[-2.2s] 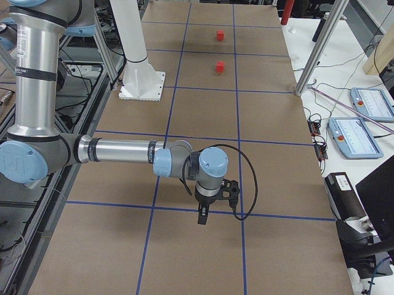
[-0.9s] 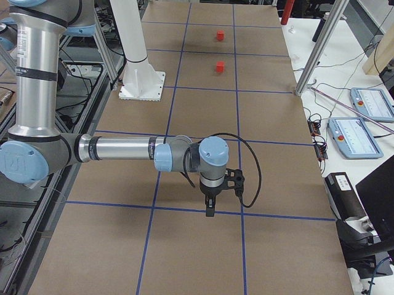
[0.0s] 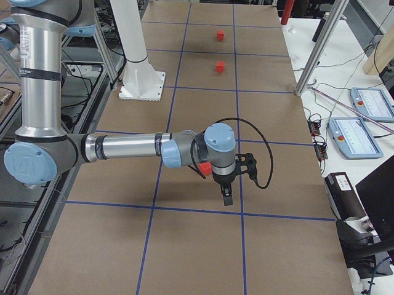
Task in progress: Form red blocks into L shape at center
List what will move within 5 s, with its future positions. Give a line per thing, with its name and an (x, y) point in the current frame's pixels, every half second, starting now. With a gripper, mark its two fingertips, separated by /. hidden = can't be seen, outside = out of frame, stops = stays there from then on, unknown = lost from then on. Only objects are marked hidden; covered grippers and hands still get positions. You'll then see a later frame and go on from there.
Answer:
red block: (205, 168) (205, 168) (205, 168) (205, 168) (205, 168) (205, 168) (205, 168) (209, 152) (216, 117) (220, 92) (216, 88)
robot's right gripper: (225, 182)/(228, 203) (225, 178)/(229, 199) (222, 162)/(231, 178) (210, 155)/(219, 170) (203, 156)/(211, 170) (201, 158)/(209, 172) (201, 161)/(208, 173) (204, 160)/(208, 168) (220, 119)/(223, 127) (219, 80)/(219, 86) (214, 74)/(213, 79)

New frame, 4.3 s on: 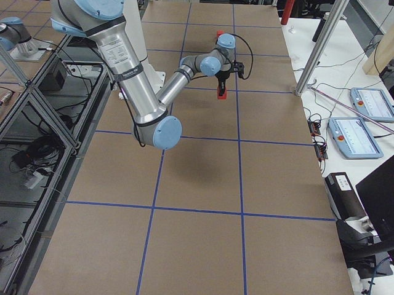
red block: (222, 93) (218, 89) (214, 85) stops
robot's left gripper: outside outside/(230, 0) outside outside outside outside outside/(230, 0) outside (240, 11)/(236, 16) (233, 37)/(230, 41) (222, 54)/(221, 61)
robot's right gripper: (220, 89)/(221, 95) (216, 73)/(216, 79) (211, 78)/(211, 83) (211, 81)/(210, 86) (210, 83)/(210, 88) (210, 83)/(210, 88) (210, 80)/(210, 88) (223, 73)/(223, 83) (259, 91)/(261, 104) (261, 141)/(265, 158) (250, 165)/(254, 183)

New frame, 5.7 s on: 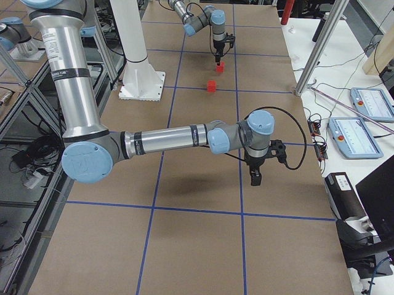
red block: (220, 67) (220, 67) (220, 67) (220, 68) (223, 73) (225, 77) (223, 81) (220, 84) (219, 85) stops
robot's left gripper: (220, 59)/(218, 67) (222, 61)/(219, 69) (222, 63)/(220, 70) (220, 66)/(219, 71) (221, 68)/(220, 72) (227, 75)/(226, 80) (224, 80)/(224, 85) (221, 82)/(221, 87) (220, 83)/(219, 88) stops

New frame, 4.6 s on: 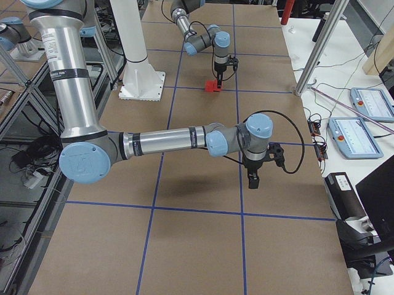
robot's left gripper: (219, 84)/(218, 89) (218, 84)/(218, 90) (218, 85)/(217, 90) (218, 85)/(217, 90) (218, 85)/(217, 90) (218, 85)/(217, 90) (218, 85)/(218, 90) (218, 84)/(218, 90) (218, 84)/(218, 90) (219, 83)/(218, 90) (226, 73)/(224, 81)

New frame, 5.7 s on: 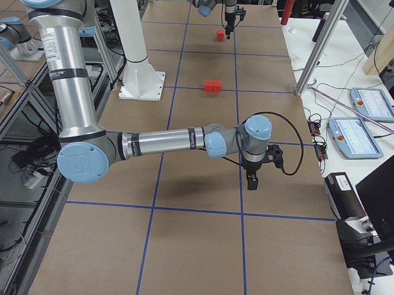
red block: (220, 36) (220, 36) (220, 36) (220, 36) (220, 35) (221, 35) (223, 36) (229, 41) (231, 46) (227, 54) (223, 61)
robot's left gripper: (230, 35)/(227, 42) (224, 28)/(223, 34) (223, 30)/(222, 36) (222, 31)/(222, 37) (222, 32)/(221, 37) (220, 35)/(219, 38) (225, 35)/(223, 38) (238, 37)/(234, 40) (235, 47)/(230, 49) (229, 55)/(222, 57) (226, 62)/(218, 63)
robot's right gripper: (246, 170)/(250, 188) (245, 171)/(249, 190) (244, 174)/(247, 193) (245, 174)/(248, 193) (245, 173)/(248, 192) (245, 173)/(248, 192) (245, 173)/(248, 192) (243, 174)/(246, 193) (242, 176)/(244, 195) (238, 180)/(241, 200) (229, 195)/(231, 217)

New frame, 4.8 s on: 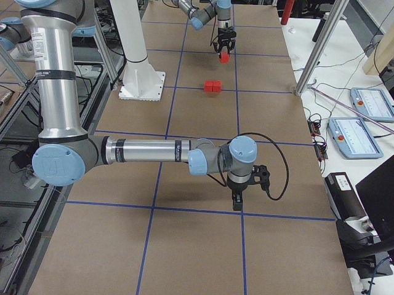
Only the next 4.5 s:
red block: (224, 57) (223, 65) (221, 72) (219, 76) (217, 79) stops
robot's left gripper: (227, 58)/(220, 59) (225, 65)/(217, 66) (225, 73)/(217, 73) (222, 78)/(215, 77) (219, 81)/(211, 80) stops
robot's right gripper: (234, 187)/(236, 207) (224, 202)/(228, 223) stops

